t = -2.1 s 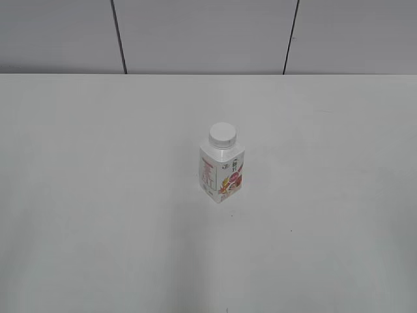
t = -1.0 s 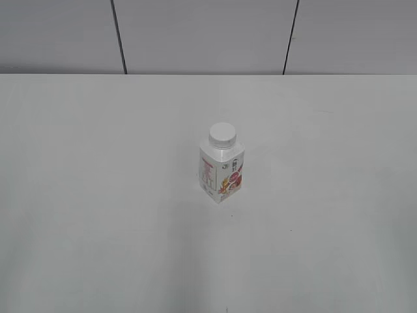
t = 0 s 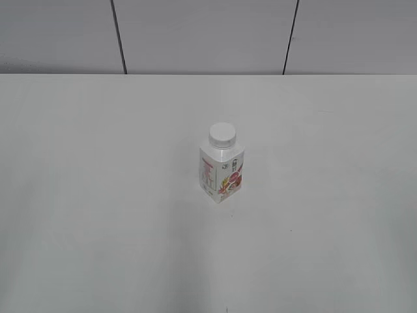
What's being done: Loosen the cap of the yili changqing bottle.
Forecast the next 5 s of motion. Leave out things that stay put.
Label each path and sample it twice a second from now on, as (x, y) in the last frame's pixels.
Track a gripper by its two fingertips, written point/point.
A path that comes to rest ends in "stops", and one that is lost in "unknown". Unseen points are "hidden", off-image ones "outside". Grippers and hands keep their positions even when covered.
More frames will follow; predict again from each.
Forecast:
white yogurt bottle: (222, 168) (222, 168) (222, 168) (222, 168) (222, 168) (222, 168) (222, 168) (222, 168) (222, 168) (227, 168) (231, 169)
white bottle cap: (222, 133) (222, 133) (222, 133) (222, 133) (222, 133) (222, 133) (222, 133) (222, 133) (222, 133) (228, 134) (233, 135)
robot's left gripper: outside outside outside outside (25, 79)/(56, 90) (81, 118)/(109, 131) (138, 161)/(159, 187) (170, 157)/(185, 185) (191, 150)/(201, 177) (220, 154)/(228, 182) (230, 161)/(239, 188)

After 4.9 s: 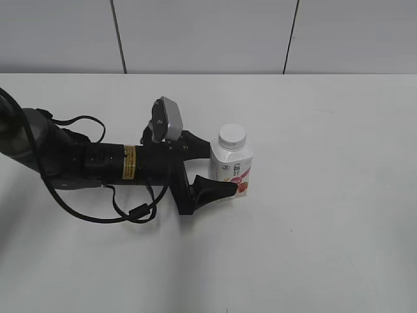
white yogurt bottle: (231, 168) (233, 170) (235, 173) stops
white bottle cap: (232, 134) (235, 136) (237, 140) stops
robot's left gripper: (227, 160)/(236, 187) (238, 164)/(247, 191) (239, 168)/(246, 186) stops
robot's right gripper: outside outside outside outside outside outside outside outside (375, 97)/(406, 100) (317, 109)/(348, 109) (249, 103)/(277, 100)

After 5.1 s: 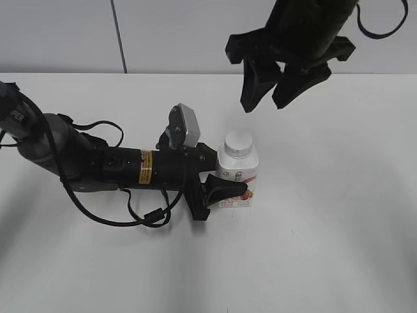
robot's right gripper: (247, 108)/(275, 105) (248, 108)/(276, 105) (251, 108)/(278, 104) (236, 123)/(263, 116) (229, 128)/(253, 119) (223, 139)/(256, 126) (225, 149)/(254, 137) (228, 148)/(250, 139) (236, 151)/(243, 134) (238, 150)/(240, 131) (222, 134)/(234, 108)

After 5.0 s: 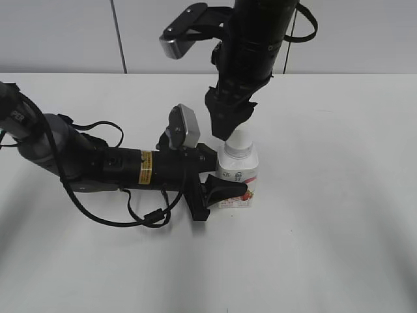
robot's right gripper: (222, 134)/(234, 108) (222, 146)/(259, 137) (229, 148)/(266, 141) (224, 141)/(256, 137) (224, 146)/(255, 142) (233, 145)/(252, 142) (227, 146)/(256, 141) (223, 144)/(253, 139) (224, 152)/(254, 147) (225, 149)/(252, 145) (228, 151)/(251, 143)

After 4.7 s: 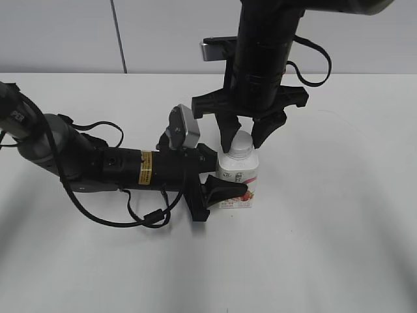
white bottle cap: (239, 143) (239, 143) (239, 143) (239, 143) (239, 143) (239, 143) (239, 143) (240, 142) (240, 142) (240, 142) (235, 133)
robot's right gripper: (226, 149)/(252, 145) (232, 154)/(248, 139) (239, 155)/(243, 136) (239, 156)/(242, 135) (232, 159)/(242, 133) (222, 150)/(252, 134) (224, 143)/(262, 138) (226, 152)/(252, 149) (228, 155)/(251, 147) (238, 160)/(246, 141) (234, 148)/(240, 129)

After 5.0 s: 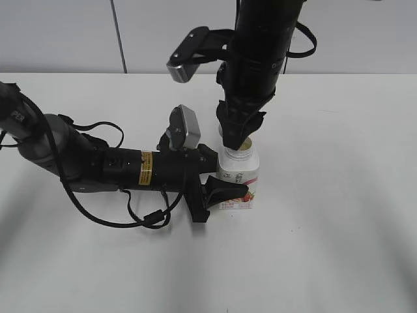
white yogurt bottle: (238, 175) (238, 175) (238, 175) (238, 175) (238, 174) (239, 172) (239, 170) (239, 170) (234, 161) (228, 152) (223, 145)
white bottle cap: (233, 129) (242, 107) (307, 97) (377, 135) (362, 158) (341, 166) (336, 171) (322, 182) stops
robot's left gripper: (242, 171)/(248, 190) (242, 171)/(248, 190) (242, 171)/(248, 190) (242, 171)/(248, 190) (242, 171)/(248, 189) (244, 169)/(250, 187) (244, 168)/(250, 186) (244, 167)/(250, 185) (242, 159)/(249, 176) (221, 144)/(236, 158) (198, 152)/(213, 172)
robot's right gripper: (232, 145)/(238, 126) (229, 118)/(244, 104) (289, 98)/(312, 91) (382, 144)/(408, 142) (336, 164)/(358, 165) (323, 175)/(344, 175) (321, 175)/(341, 175) (312, 173)/(340, 174) (310, 164)/(338, 164) (310, 164)/(338, 164) (311, 157)/(340, 158)

